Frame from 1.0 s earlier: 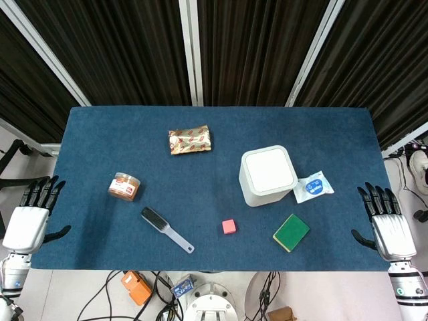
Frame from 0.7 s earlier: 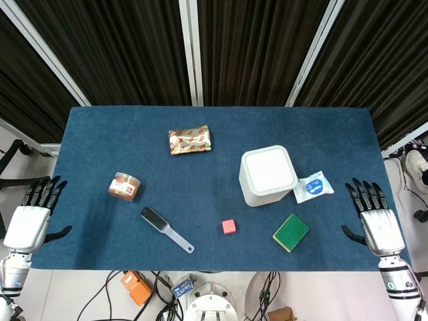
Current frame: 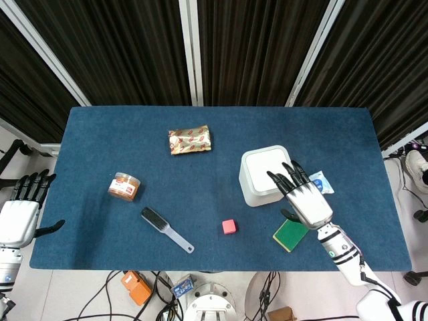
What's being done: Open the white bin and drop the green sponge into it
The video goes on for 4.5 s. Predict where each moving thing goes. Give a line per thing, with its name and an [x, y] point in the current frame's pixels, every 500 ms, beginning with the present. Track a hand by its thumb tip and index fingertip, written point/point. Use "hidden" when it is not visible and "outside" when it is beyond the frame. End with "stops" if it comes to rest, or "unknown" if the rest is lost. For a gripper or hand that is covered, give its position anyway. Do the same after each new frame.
green and yellow sponge: [291, 233] [291, 233] [291, 233] [291, 233] [291, 233] [292, 231] [295, 219] [283, 184] [264, 176] [263, 179]
white bin lid: [270, 170] [269, 171] [267, 148] stops
right robot hand: [282, 211]/[267, 172] [280, 214]/[265, 177] [288, 206]/[278, 168] [305, 245]/[287, 209] [298, 254]/[277, 222] [299, 244]/[283, 219] [300, 232]/[290, 207] [288, 196]/[279, 168] [280, 190]/[266, 151] [292, 197]/[279, 154]

